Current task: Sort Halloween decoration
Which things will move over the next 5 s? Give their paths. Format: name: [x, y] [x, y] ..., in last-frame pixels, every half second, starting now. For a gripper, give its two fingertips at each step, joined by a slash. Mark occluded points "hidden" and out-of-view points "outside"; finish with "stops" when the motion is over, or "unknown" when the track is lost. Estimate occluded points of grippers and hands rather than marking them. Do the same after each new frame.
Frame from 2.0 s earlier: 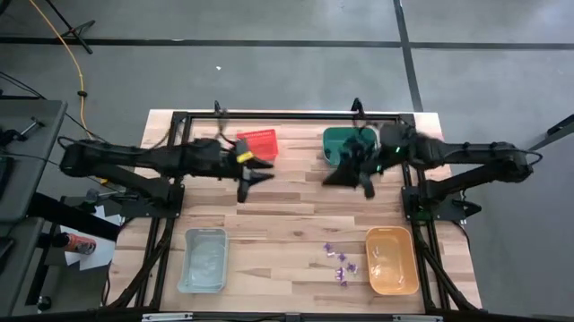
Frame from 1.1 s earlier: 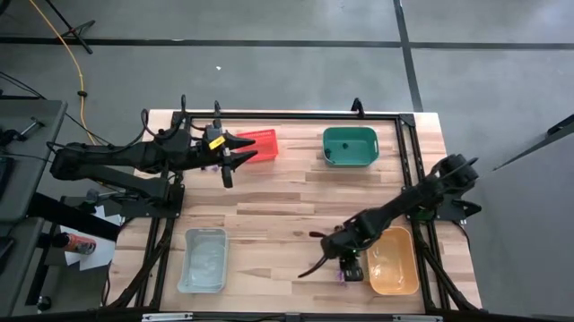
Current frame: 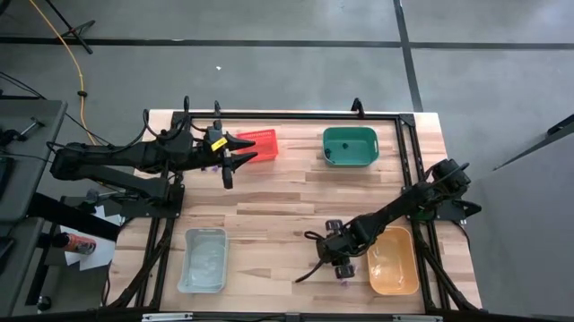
robot's right gripper: [330, 260]/[329, 252] [331, 259]/[330, 251] [331, 253]/[330, 253] [329, 245]/[329, 245] [288, 173]/[288, 173] [284, 153]/[284, 153] [327, 213]/[327, 213] [386, 257]/[386, 257] [386, 258]/[386, 258] [387, 256]/[389, 248] [355, 284]/[354, 273]

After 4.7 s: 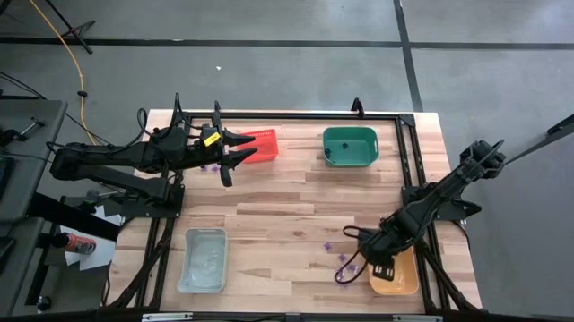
purple toy spider: [352, 267] hidden hidden hidden hidden hidden [359, 254] stops
robot's right gripper: [379, 265]/[381, 254] [353, 292]/[350, 281] [347, 279]/[346, 270] [342, 272]/[341, 264] [332, 258]/[332, 249] [341, 272]/[340, 263] [352, 305]/[350, 296] [353, 293]/[350, 285] [351, 294]/[346, 286] [349, 294]/[345, 285] [348, 288]/[344, 280]

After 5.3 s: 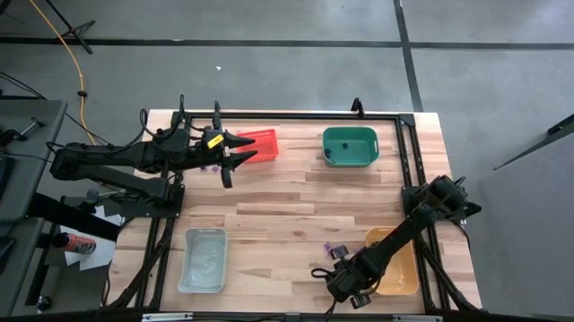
robot's right gripper: [344, 286]/[340, 277] [348, 290]/[344, 282] [351, 293]/[346, 286] [350, 292]/[344, 284] [350, 292]/[344, 285] [348, 290]/[344, 286] [343, 285]/[343, 284] [343, 285]/[343, 284] [342, 281]/[341, 281] [340, 250]/[339, 250] [355, 241]/[355, 241]

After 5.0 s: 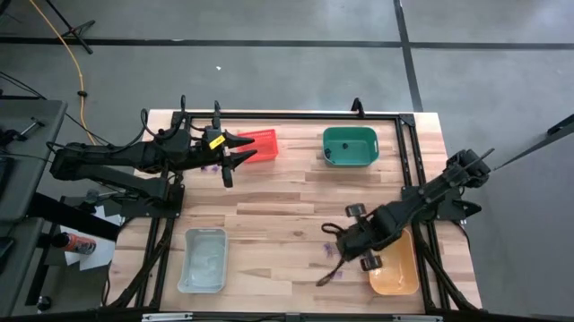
robot's right gripper: [355, 241]/[355, 241] [390, 261]/[390, 260] [387, 259]/[387, 258] [385, 260]/[385, 260] [387, 263]/[386, 260] [389, 265]/[387, 258] [384, 266]/[382, 254] [360, 281]/[359, 270] stops

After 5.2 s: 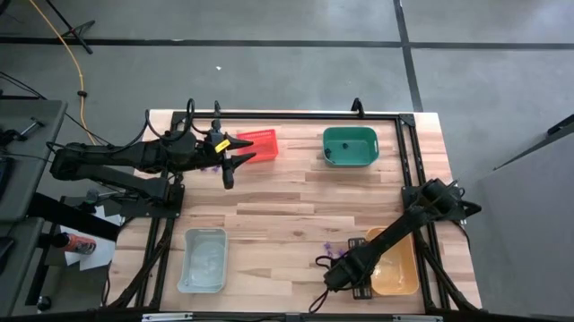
robot's right gripper: [362, 278]/[361, 267] [363, 277]/[362, 268] [361, 271]/[361, 271] [361, 271]/[361, 271] [348, 267]/[348, 267] [338, 251]/[338, 251] [355, 262]/[356, 258] [353, 270]/[358, 260] [354, 271]/[358, 261] [356, 269]/[359, 258] [352, 264]/[355, 253]

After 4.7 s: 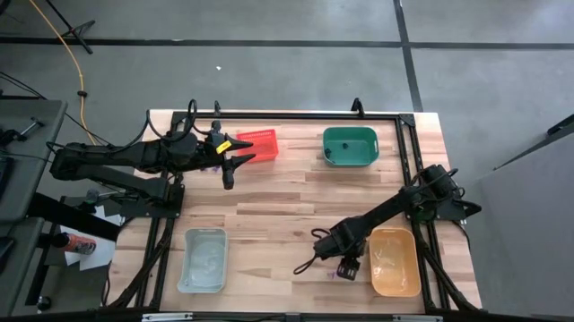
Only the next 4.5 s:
robot's right gripper: [354, 266]/[357, 256] [351, 263]/[354, 252] [344, 250]/[349, 241] [340, 252]/[348, 244] [339, 248]/[348, 241] [340, 248]/[349, 242] [340, 251]/[349, 246] [342, 249]/[343, 248] [341, 246]/[341, 246] [337, 233]/[337, 233]

